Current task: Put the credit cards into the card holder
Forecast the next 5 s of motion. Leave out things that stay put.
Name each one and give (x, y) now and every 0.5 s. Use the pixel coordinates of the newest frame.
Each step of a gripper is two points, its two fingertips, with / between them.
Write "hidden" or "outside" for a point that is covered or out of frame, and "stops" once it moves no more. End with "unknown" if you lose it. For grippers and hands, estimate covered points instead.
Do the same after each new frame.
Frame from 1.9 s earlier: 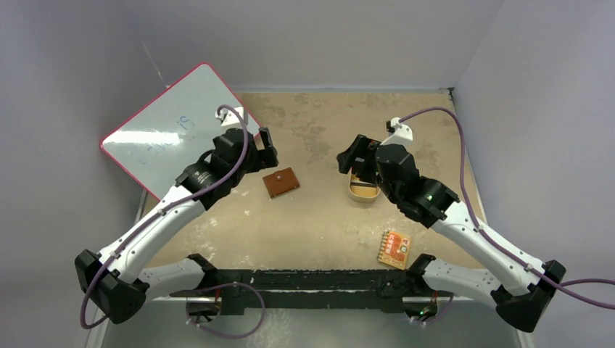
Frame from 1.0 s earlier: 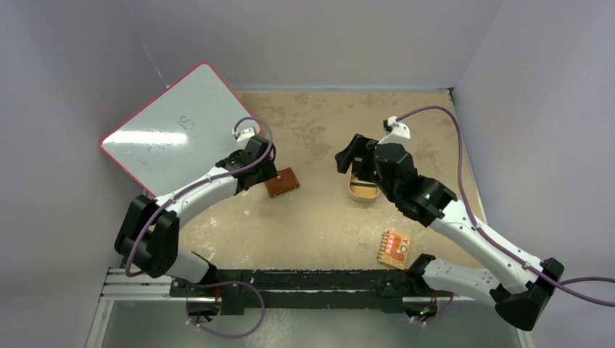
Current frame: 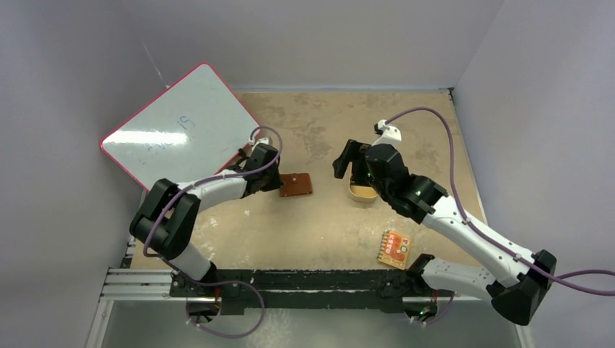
brown leather card holder: (296, 185) (304, 200) (305, 208) (304, 211) (303, 211) (302, 209) (302, 209) (300, 210) (295, 216) stops
robot's left gripper: (281, 183)/(282, 183) (295, 190)/(296, 190) (296, 203)/(297, 202) (293, 203)/(294, 203) (291, 203)/(292, 203) (289, 202)/(290, 202) (286, 202)/(290, 202) (274, 197)/(281, 195) (276, 212)/(281, 209) (281, 205)/(284, 204) (285, 207)/(287, 206)
robot's right gripper: (335, 162)/(363, 166) (323, 182)/(336, 178) (309, 207)/(317, 199) (303, 209)/(312, 199) (301, 208)/(308, 200) (305, 201)/(305, 201) (313, 199)/(314, 198) (304, 204)/(312, 200) (299, 221)/(307, 218) (293, 207)/(301, 205) (294, 215)/(302, 213)

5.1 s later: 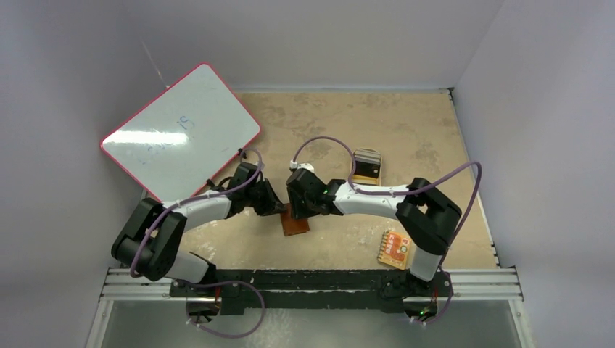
robot's left gripper: (285, 209)/(286, 208) (284, 209)/(285, 208) (283, 209)/(285, 209) (283, 209)/(285, 208) (277, 209)/(283, 206) (281, 210)/(292, 205) (276, 204)/(289, 199) (272, 203)/(285, 197) (280, 207)/(292, 201) (284, 212)/(295, 205) (278, 216)/(288, 211)
robot's right gripper: (293, 215)/(302, 213) (300, 214)/(300, 214) (302, 214)/(302, 214) (315, 218)/(315, 218) (321, 213)/(321, 213) (305, 210)/(305, 210) (303, 211)/(303, 211) (304, 207)/(304, 207) (312, 205)/(312, 205) (311, 206)/(311, 206) (318, 208)/(318, 208)

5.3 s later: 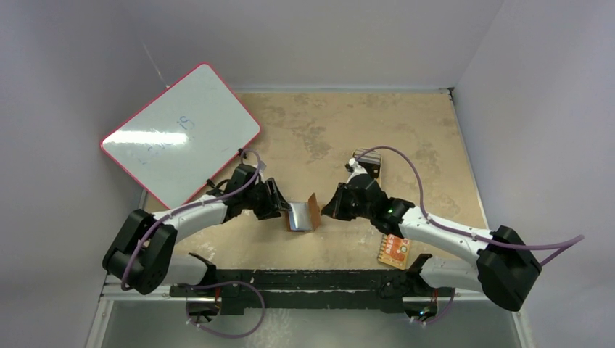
robot's left gripper: (281, 214)/(291, 208) (286, 214)/(294, 209) (291, 207)/(293, 206) (291, 210)/(292, 209) (290, 203)/(291, 202) (290, 202)/(291, 202) (287, 205)/(288, 204) (282, 208)/(283, 208) (285, 205)/(286, 205) stops
robot's right gripper: (323, 210)/(323, 210) (325, 214)/(325, 214) (326, 216)/(326, 216) (325, 217)/(330, 217) (306, 193)/(318, 194) (294, 206)/(310, 206) (297, 208)/(311, 207) (311, 212)/(327, 212) (330, 181)/(347, 180) (353, 158)/(369, 144) (360, 163)/(369, 146)

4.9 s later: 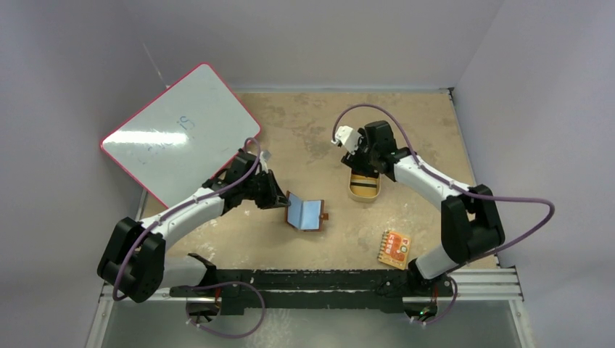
beige oval tray of cards: (365, 175) (366, 172) (368, 169) (368, 167) (369, 166) (369, 165) stops
black credit card: (366, 168) (367, 165) (369, 163) (369, 161) (370, 160) (370, 158) (371, 157) (371, 156) (372, 156) stops
robot's right gripper: (359, 164)/(368, 147) (360, 164)/(368, 147) (365, 159)/(371, 147) (369, 152)/(373, 147) (367, 156)/(376, 140) (367, 160)/(375, 144) (371, 155)/(376, 145) (374, 148)/(374, 148) (372, 160)/(383, 138) (370, 157)/(380, 136) (371, 153)/(379, 138)

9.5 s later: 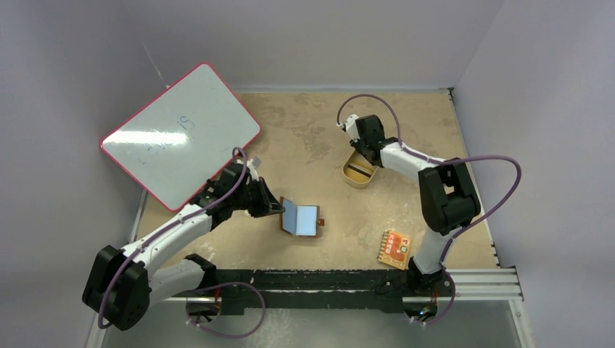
black credit card: hidden hidden hidden hidden (349, 143) (317, 179) (302, 201) (304, 211) stops
robot's right gripper: (374, 152)/(380, 146) (376, 148)/(379, 145) (372, 150)/(372, 150) (366, 144)/(366, 144) (352, 147)/(352, 147) (321, 181)/(321, 181) (302, 208)/(302, 208) (308, 216)/(308, 216) stops

